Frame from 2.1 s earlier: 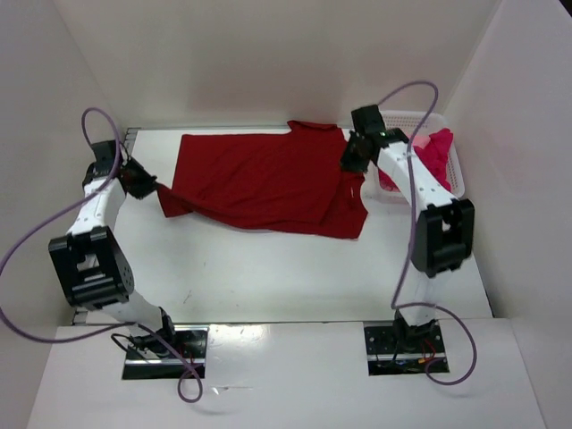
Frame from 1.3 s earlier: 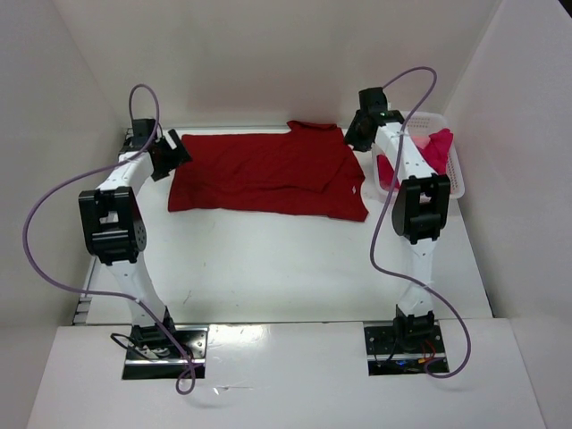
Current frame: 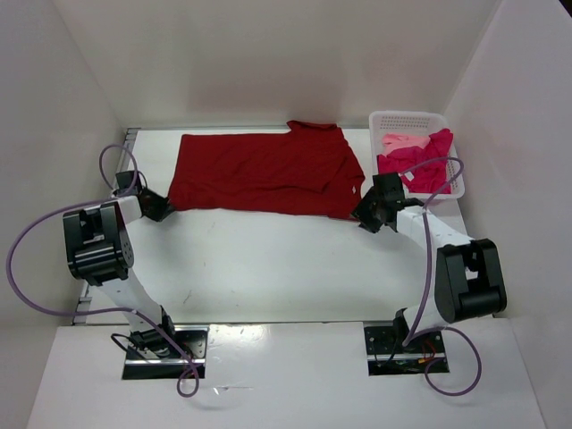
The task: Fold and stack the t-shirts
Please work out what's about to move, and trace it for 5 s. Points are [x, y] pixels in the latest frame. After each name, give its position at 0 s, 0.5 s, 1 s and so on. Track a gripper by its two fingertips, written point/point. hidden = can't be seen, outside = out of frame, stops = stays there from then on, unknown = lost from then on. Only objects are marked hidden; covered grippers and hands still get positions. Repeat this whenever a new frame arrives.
dark red t-shirt: [272, 173] [255, 178] [255, 178] [258, 187] [263, 208] [266, 221] stops
robot's left gripper: [173, 208]/[173, 208] [150, 217]/[150, 217] [151, 218]/[151, 218] [151, 222]/[151, 222] [144, 247]/[146, 243] [156, 224]/[157, 222] [223, 231]/[223, 231] [224, 238]/[225, 237] [221, 239]/[222, 238] stops
robot's right gripper: [351, 216]/[360, 224] [350, 219]/[360, 229] [342, 217]/[349, 224] [354, 220]/[354, 220] [365, 242]/[365, 242] [360, 242]/[361, 243] [313, 240]/[321, 244] [314, 235]/[322, 240] [316, 234]/[325, 239] [319, 238]/[323, 240] [317, 233]/[317, 233]

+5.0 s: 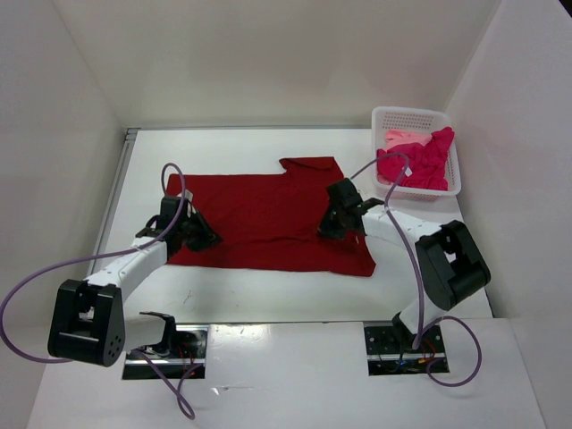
robot's left gripper: [219, 240]/[220, 239] [219, 239]/[221, 238] [203, 208]/[204, 207] [203, 209]/[205, 208] [203, 211]/[205, 210] [204, 213]/[206, 211] [191, 190]/[198, 184] [167, 183]/[174, 177] [162, 174]/[170, 168] [169, 172]/[169, 172] [171, 174]/[171, 174]
robot's right gripper: [317, 233]/[317, 233] [299, 207]/[299, 207] [292, 191]/[294, 192] [295, 205]/[304, 209] [298, 211]/[303, 213] [296, 207]/[296, 207] [284, 191]/[293, 193] [306, 180]/[306, 180] [315, 163]/[320, 165] [320, 158]/[329, 163] [328, 162]/[334, 166]

